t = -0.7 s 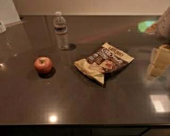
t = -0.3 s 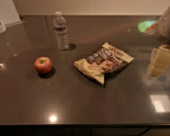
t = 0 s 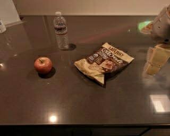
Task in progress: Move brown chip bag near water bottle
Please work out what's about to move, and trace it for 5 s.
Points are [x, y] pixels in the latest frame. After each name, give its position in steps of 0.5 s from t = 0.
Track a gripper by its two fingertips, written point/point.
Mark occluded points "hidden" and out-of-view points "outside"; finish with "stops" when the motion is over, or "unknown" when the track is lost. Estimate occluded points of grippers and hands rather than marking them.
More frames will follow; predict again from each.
brown chip bag: [103, 63] [103, 63] [103, 63] [103, 63] [103, 63] [103, 63] [102, 61] [101, 57] [101, 54] [101, 50] [99, 47]
robot gripper with yellow fingers: [146, 76]/[141, 32] [133, 74]/[127, 33] [126, 74]/[117, 36] [120, 76]/[108, 41] [114, 77]/[99, 46] [114, 77]/[99, 51] [110, 70]/[100, 54] [106, 63]/[101, 55] [105, 58]/[101, 51] [103, 52]/[100, 46] [100, 49]/[97, 43]

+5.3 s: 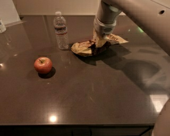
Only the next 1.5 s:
brown chip bag: [97, 45] [96, 45] [95, 46] [95, 47]
robot gripper with yellow fingers: [97, 47]/[95, 42] [96, 48]/[93, 42] [95, 49]/[92, 42] [95, 51]/[91, 42]

